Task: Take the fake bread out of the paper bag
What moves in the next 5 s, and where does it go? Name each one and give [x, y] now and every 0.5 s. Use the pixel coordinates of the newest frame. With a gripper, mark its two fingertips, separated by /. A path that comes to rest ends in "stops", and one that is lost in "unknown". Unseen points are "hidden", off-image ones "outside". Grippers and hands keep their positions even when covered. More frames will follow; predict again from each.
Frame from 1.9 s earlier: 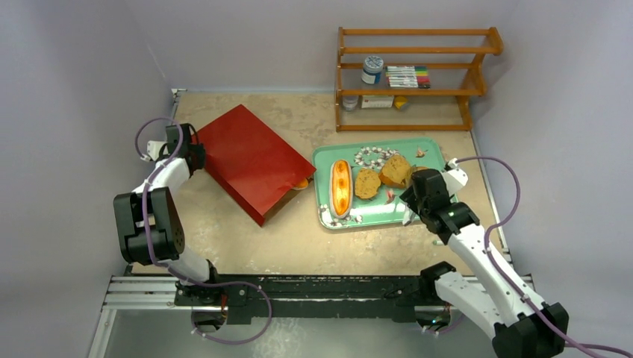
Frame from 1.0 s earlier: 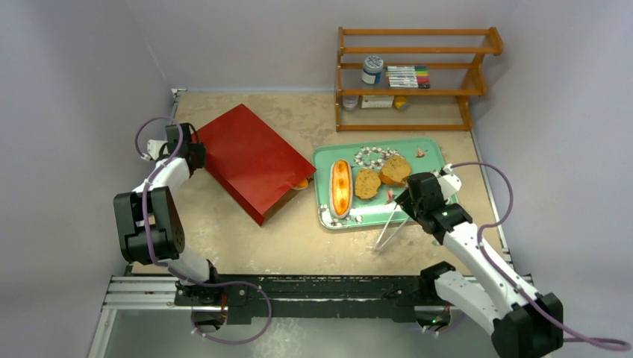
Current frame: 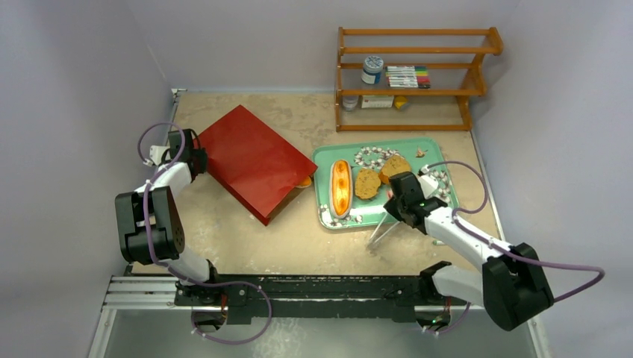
metal tongs: [398, 216] [395, 213] [393, 211] [391, 205] [390, 199] [388, 198] [387, 197] [387, 195] [371, 180] [340, 170] [311, 169]
large bread slice: [395, 171] [395, 171] [394, 170] [389, 166] [382, 163] stops
robot's left gripper: [205, 159]/[205, 158] [205, 159]/[205, 159] [205, 159]/[205, 159] [205, 160]/[205, 159] [204, 159]/[204, 159] [204, 159]/[204, 158] [200, 158]/[201, 149] [193, 149]/[194, 138] [192, 139]/[193, 128] [233, 107]/[237, 97] [270, 118]/[275, 109]
robot's right gripper: [388, 205]/[391, 208] [385, 190]/[392, 196] [379, 203]/[389, 211] [381, 200]/[382, 201] [382, 198]/[382, 198] [384, 203]/[384, 203] [381, 197]/[381, 197] [381, 191]/[381, 191] [372, 179]/[372, 179] [328, 177]/[328, 177] [303, 184]/[303, 184]

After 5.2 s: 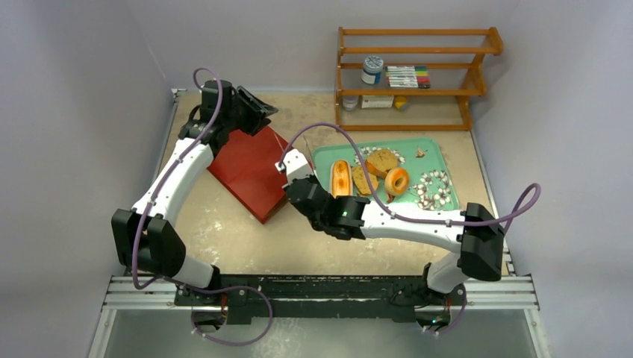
metal tongs: [302, 168] [300, 158] [297, 156] [296, 155] [295, 153] [295, 152] [295, 152] [293, 152] [286, 156] stops
robot's left gripper: [270, 120]/[276, 111] [270, 130]/[277, 122] [273, 130]/[274, 129] [273, 128]/[273, 128] [273, 127]/[273, 126] [271, 124]/[272, 123] [271, 126]/[272, 126] [270, 127]/[270, 126] [252, 133]/[252, 132] [255, 132]/[256, 131] [257, 129]/[257, 129]
robot's right gripper: [301, 180]/[301, 180] [297, 173]/[297, 173] [292, 169]/[292, 169] [286, 170]/[295, 165] [281, 171]/[297, 163] [290, 156]/[306, 150] [297, 151]/[307, 147] [314, 146]/[314, 146] [334, 138]/[339, 138] [287, 153]/[302, 146] [282, 154]/[296, 148]

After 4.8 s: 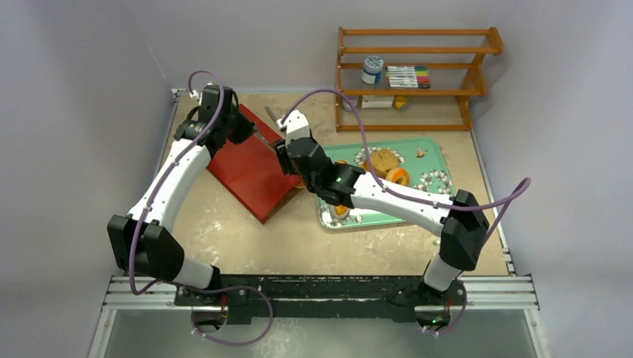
metal tongs: [286, 153] [287, 152] [294, 151] [294, 142] [295, 133] [295, 133] [296, 133] [296, 134] [295, 134] [293, 134] [290, 134]
robot's left gripper: [256, 129]/[257, 129] [256, 133]/[257, 132] [250, 132]/[251, 132] [248, 126]/[249, 125] [252, 108]/[253, 108] [257, 111]/[257, 110] [257, 113]/[257, 112] [257, 112]/[257, 111] [257, 114]/[258, 114] [257, 113]/[258, 112] [252, 101]/[254, 97]
robot's right gripper: [283, 153]/[297, 146] [295, 150]/[297, 150] [314, 139]/[314, 139] [301, 137]/[314, 133] [298, 142]/[323, 130] [298, 152]/[323, 136] [295, 156]/[320, 140] [297, 157]/[318, 143] [297, 153]/[316, 141] [298, 152]/[311, 144] [299, 154]/[311, 146]

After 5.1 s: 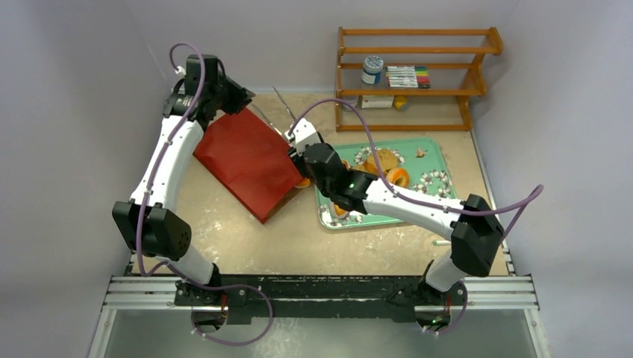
metal tongs: [290, 133] [304, 169] [315, 193] [323, 220] [326, 227] [325, 223] [323, 209] [320, 204] [319, 201] [318, 197] [314, 194]
robot's left gripper: [251, 98]/[253, 94] [231, 88]/[233, 83] [229, 103]/[232, 98] [228, 122]/[231, 117] [224, 132]/[226, 127] [223, 133]/[226, 128] [223, 133]/[226, 128] [223, 132]/[225, 128] [222, 133]/[225, 128] [210, 137]/[213, 131] [195, 145]/[197, 136]
robot's right gripper: [299, 155]/[311, 147] [309, 180]/[320, 172] [315, 211]/[326, 204] [327, 236]/[338, 230] [328, 243]/[340, 239] [326, 238]/[337, 234] [325, 223]/[336, 220] [323, 221]/[334, 217] [322, 217]/[333, 213] [320, 212]/[331, 209] [318, 207]/[329, 203]

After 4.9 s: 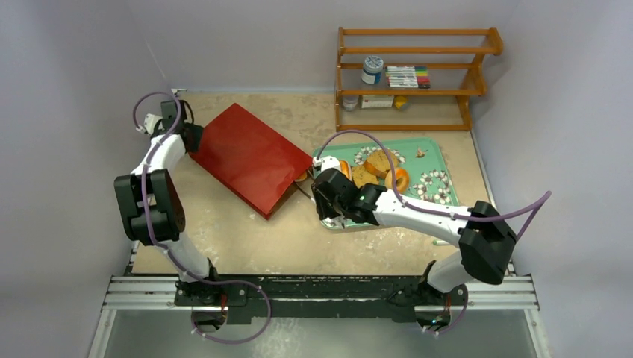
red paper bag: [249, 159] [245, 155] [243, 154] [241, 152] [237, 148] [235, 145] [235, 146] [234, 146] [230, 146] stops
metal tongs: [315, 195] [310, 191] [308, 189] [304, 188] [297, 186] [293, 186] [292, 186] [287, 189] [280, 186] [275, 182] [274, 179]
small orange bun: [297, 173] [294, 170] [291, 169] [287, 165] [280, 161] [278, 158] [277, 159] [272, 164] [268, 162] [264, 158] [265, 155]
robot's right gripper: [319, 208]/[330, 205] [317, 204]/[327, 200] [316, 204]/[326, 200] [310, 205]/[320, 201] [303, 204]/[312, 200] [299, 203]/[309, 199] [301, 203]/[310, 199] [298, 208]/[307, 203] [289, 203]/[299, 199] [284, 202]/[295, 198] [281, 193]/[293, 190]

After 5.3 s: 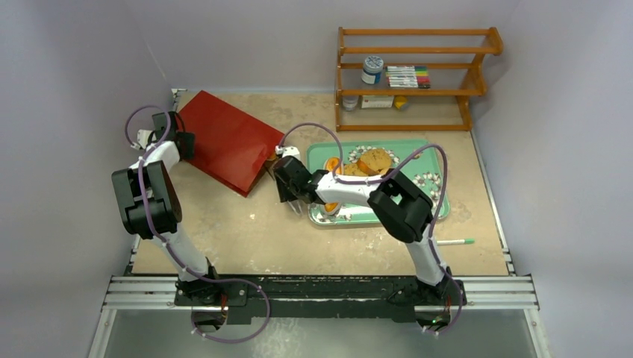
metal tongs: [274, 179] [284, 192] [292, 199] [316, 196] [357, 187] [401, 180] [402, 187] [404, 193] [408, 192] [387, 187] [357, 179]
small orange bun: [265, 155] [267, 168] [270, 174] [296, 163] [349, 152] [409, 152] [413, 160] [416, 167] stops
robot's left gripper: [192, 150]/[193, 141] [191, 150]/[192, 141] [194, 148]/[195, 139] [194, 146]/[194, 138] [198, 146]/[199, 138] [202, 145]/[203, 137] stops
robot's right gripper: [283, 193]/[293, 190] [288, 197]/[298, 193] [295, 218]/[305, 213] [313, 209]/[324, 205] [353, 195]/[365, 197] [390, 189]/[400, 195] [390, 199]/[400, 205] [390, 202]/[400, 210] [393, 202]/[403, 210] [397, 191]/[406, 199] [394, 180]/[403, 186]

